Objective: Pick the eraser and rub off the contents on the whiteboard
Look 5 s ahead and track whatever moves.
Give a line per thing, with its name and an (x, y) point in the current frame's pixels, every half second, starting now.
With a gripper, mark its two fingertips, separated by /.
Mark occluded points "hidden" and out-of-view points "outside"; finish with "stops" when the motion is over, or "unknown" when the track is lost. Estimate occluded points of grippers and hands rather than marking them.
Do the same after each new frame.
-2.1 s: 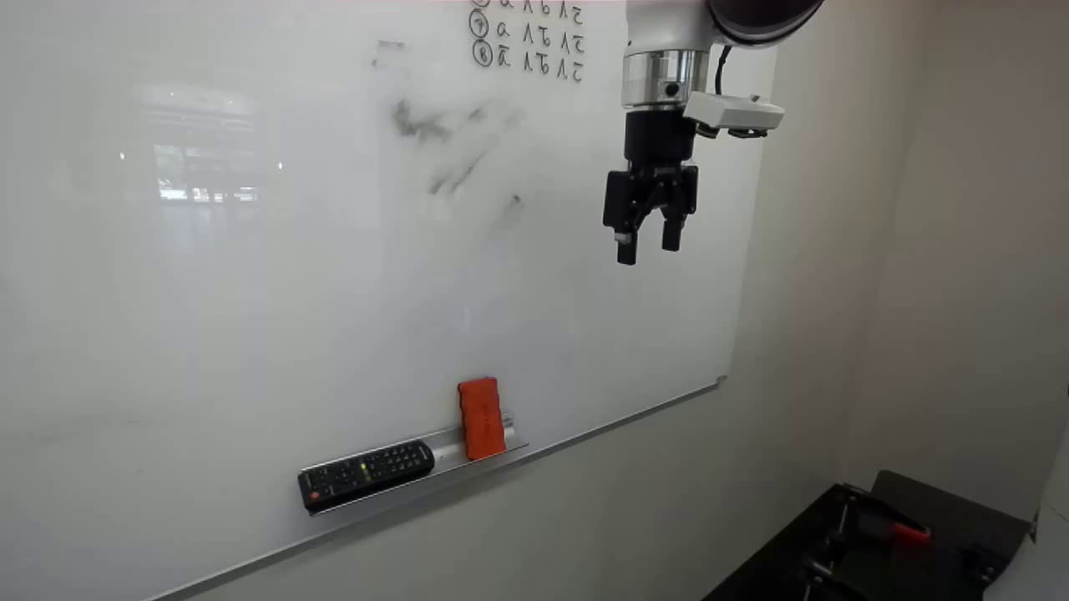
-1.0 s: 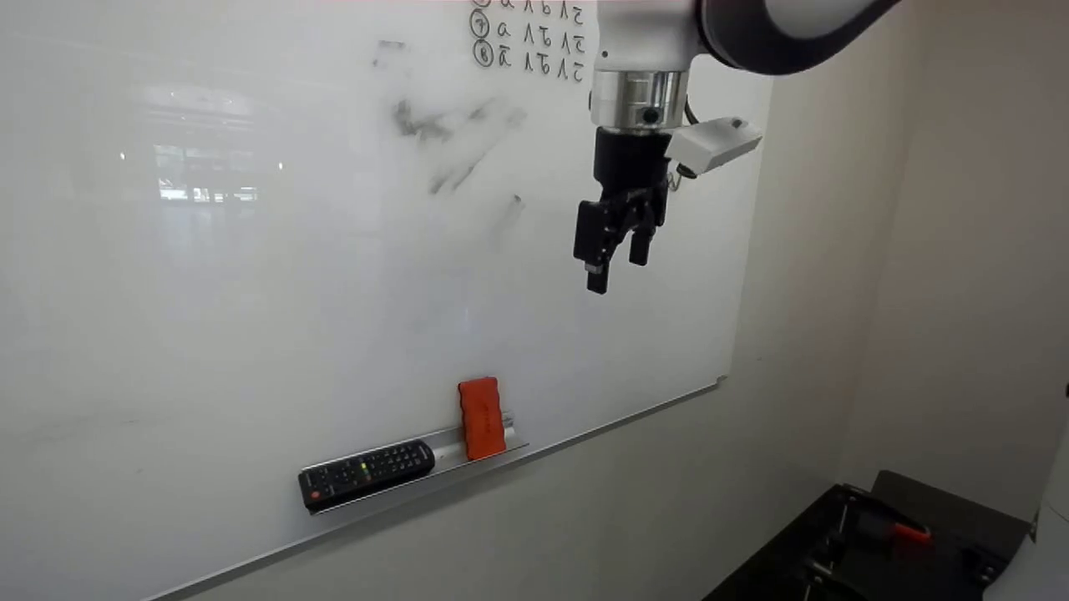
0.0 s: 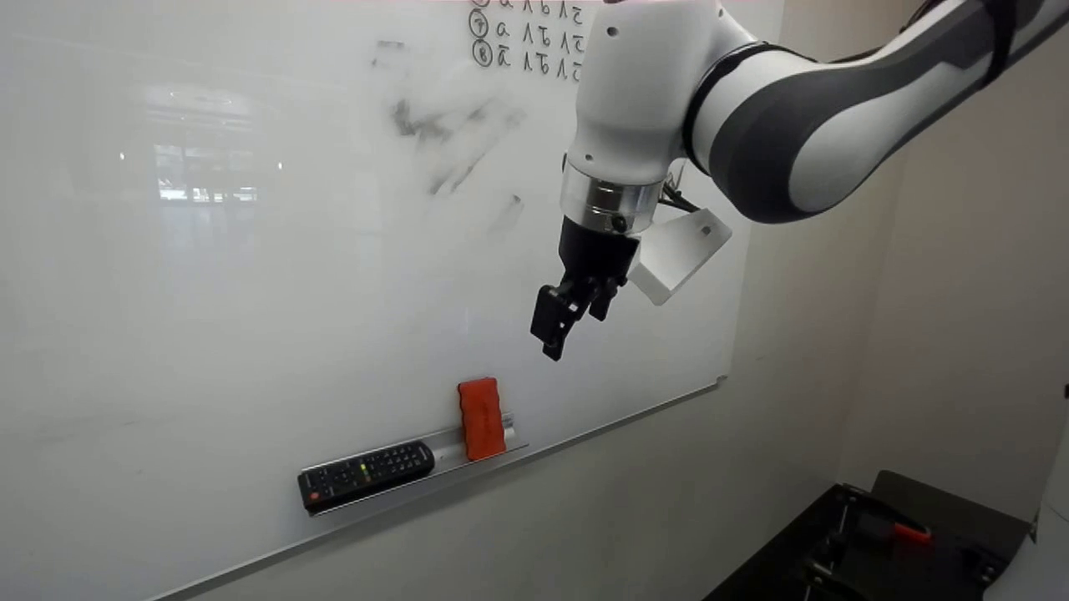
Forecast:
gripper: (593, 317)/(552, 352) (569, 353)/(518, 396) (567, 365)/(511, 393) (560, 363)/(506, 393) (551, 364)/(501, 391) (557, 387)/(506, 409) (553, 387)/(503, 407) (536, 395)/(485, 411) (528, 396)/(477, 410) (527, 401)/(476, 415) (517, 405)/(467, 417)

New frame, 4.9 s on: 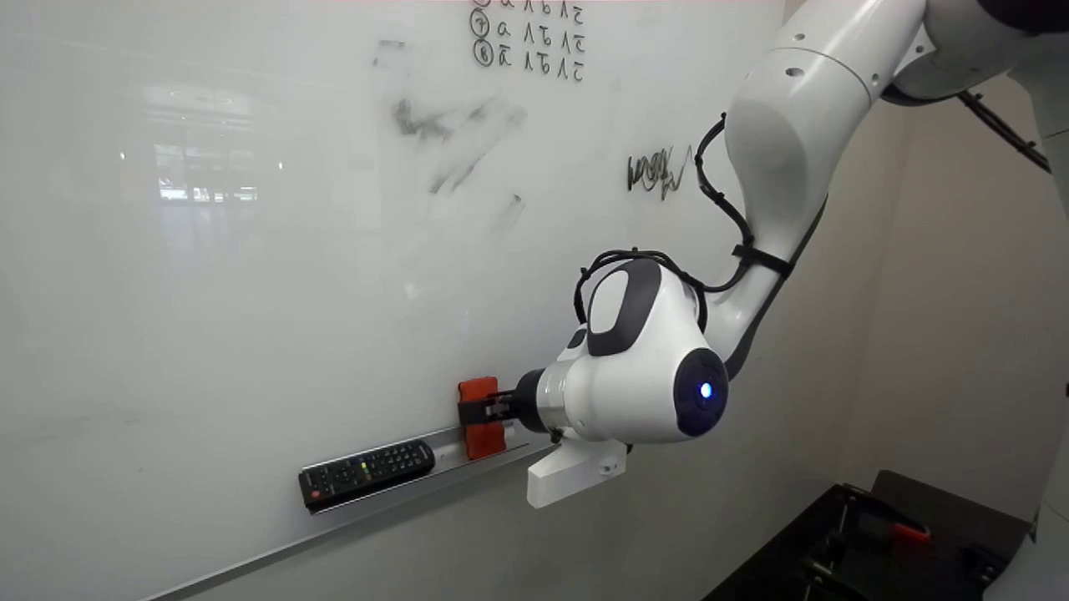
gripper: (517, 401)/(466, 413) (518, 420)/(467, 433) (515, 417)/(464, 429) (510, 412)/(458, 423) (503, 413)/(449, 423) (504, 417)/(450, 426) (509, 421)/(454, 430) (511, 424)/(457, 436) (510, 422)/(458, 437) (509, 414)/(458, 432) (496, 416)/(467, 427)

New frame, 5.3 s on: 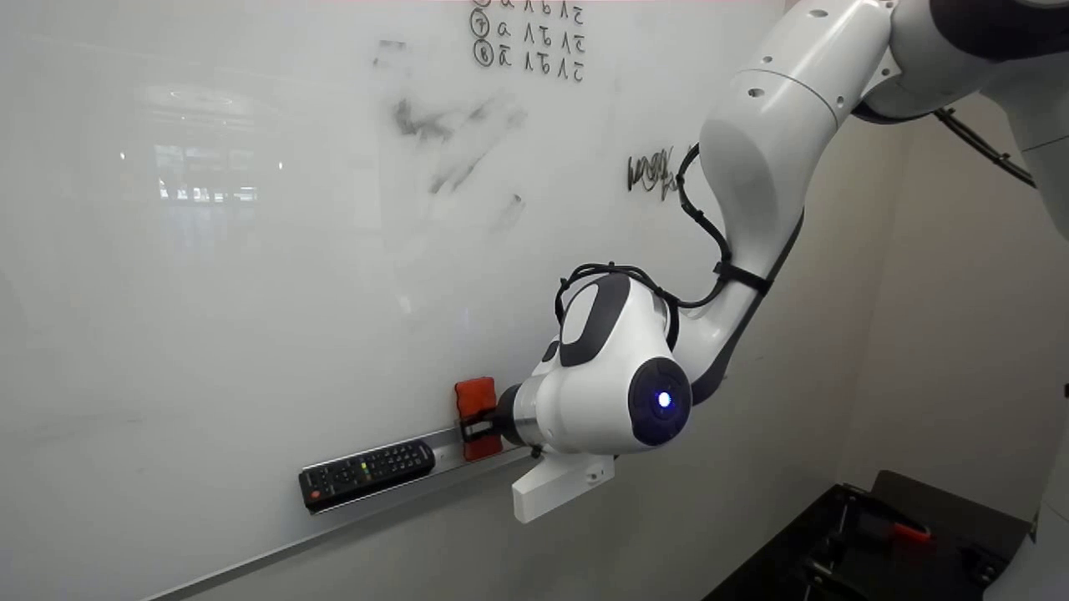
orange whiteboard eraser: (478, 419) (502, 347) (526, 275) (552, 227) (569, 211) (616, 176) (670, 140) (693, 142) (696, 142) (706, 140) (716, 135)
gripper: (496, 417)/(466, 427) (495, 386)/(464, 399) (535, 287)/(504, 296) (572, 221)/(541, 229) (578, 222)/(547, 228) (630, 173)/(602, 172) (685, 139)/(658, 140) (706, 141)/(681, 147) (707, 142)/(682, 148) (718, 136)/(696, 141) (727, 133)/(704, 138)

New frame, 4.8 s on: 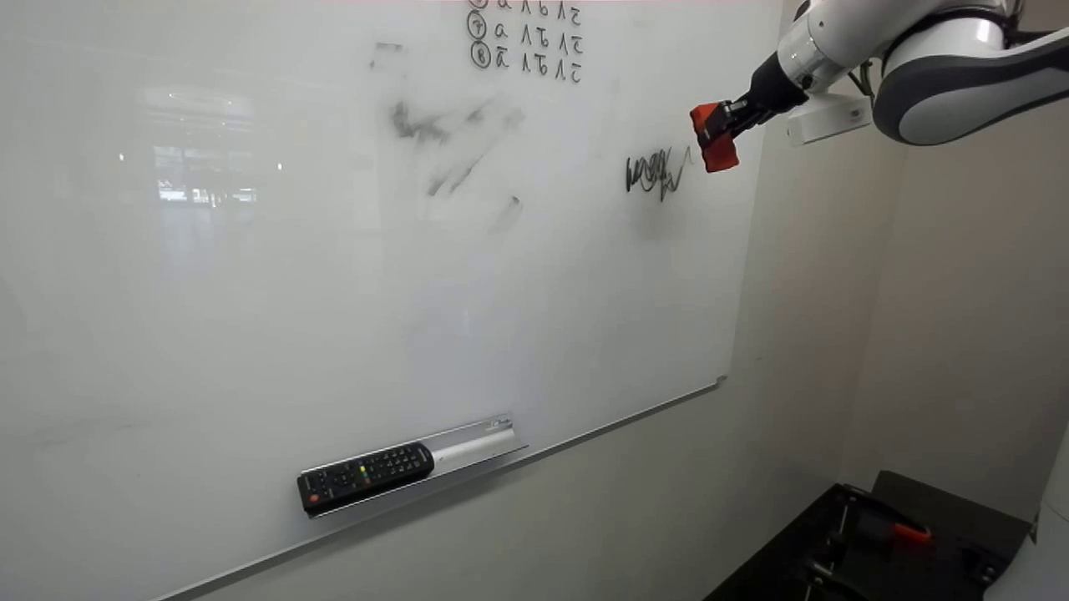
orange whiteboard eraser: (715, 137) (717, 131) (719, 126) (716, 126) (706, 136) (696, 150) (684, 171) (669, 180) (644, 184) (628, 181) (621, 177)
gripper: (726, 134)/(704, 140) (728, 145)/(706, 149) (727, 151)/(704, 155) (732, 113)/(710, 118) (715, 139)/(694, 142) (707, 151)/(687, 152) (694, 180)/(675, 179) (682, 184)/(664, 183) (651, 188)/(633, 189) (634, 185)/(614, 188) (628, 180)/(607, 183)

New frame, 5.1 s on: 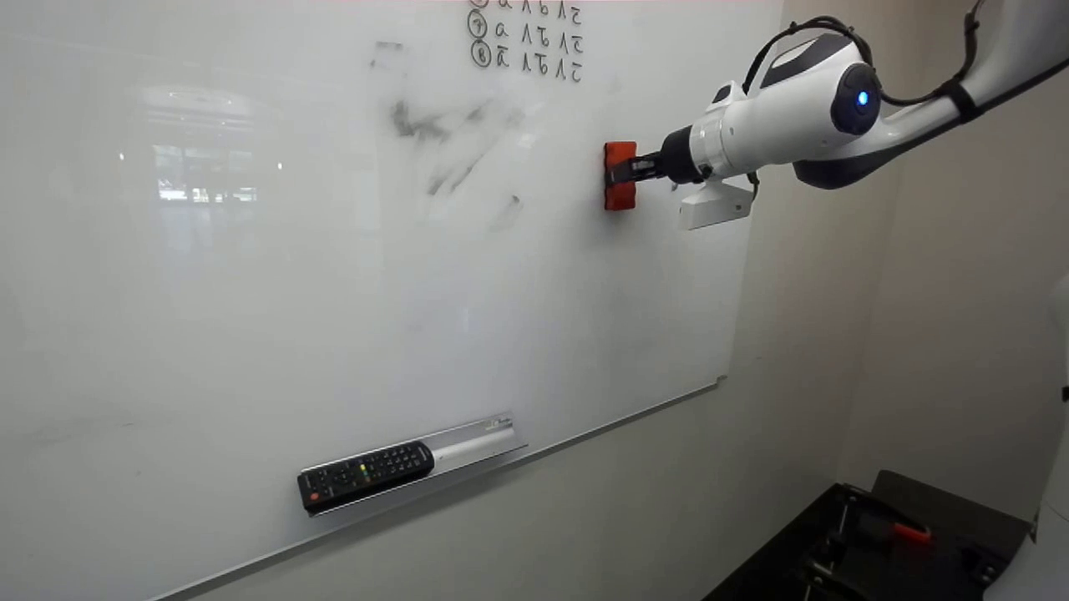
orange whiteboard eraser: (620, 175) (669, 134) (732, 120) (720, 133) (708, 145) (695, 156) (678, 160) (641, 162) (579, 184) (574, 223) (569, 239)
gripper: (630, 177)/(609, 180) (682, 135)/(659, 138) (743, 122)/(720, 124) (720, 153)/(700, 154) (714, 155)/(696, 156) (703, 159)/(686, 160) (689, 162)/(672, 164) (647, 164)/(631, 164) (582, 183)/(565, 185) (584, 224)/(564, 229) (581, 235)/(560, 240)

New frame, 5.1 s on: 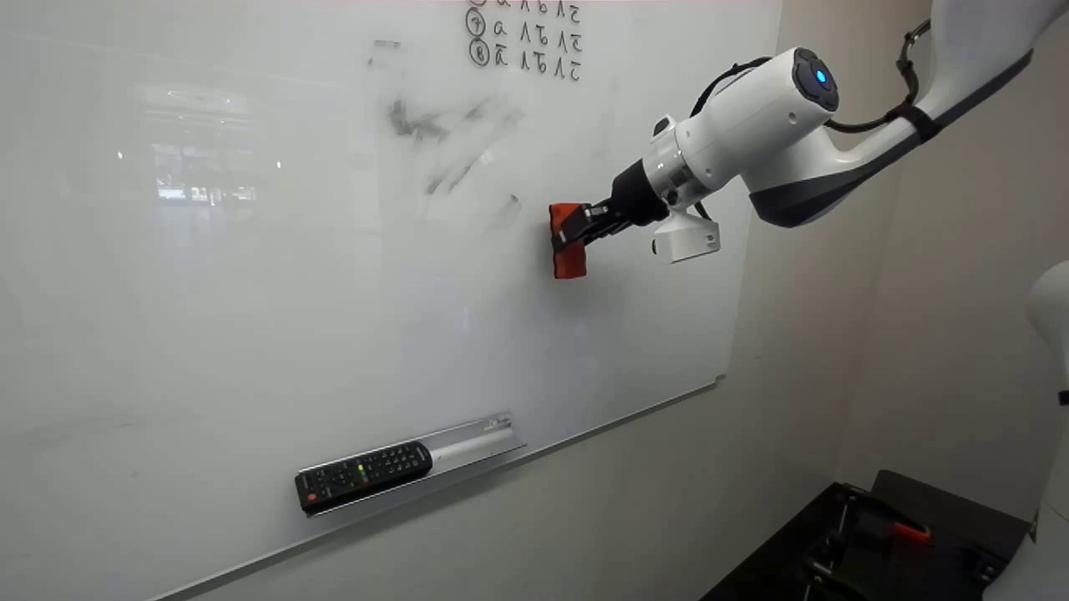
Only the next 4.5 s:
orange whiteboard eraser: (568, 240) (537, 312) (515, 382) (492, 416) (476, 416) stops
gripper: (577, 242)/(557, 245) (549, 316)/(524, 318) (528, 383)/(501, 389) (506, 415)/(479, 424) (490, 416)/(463, 427) (479, 407)/(451, 418) stops

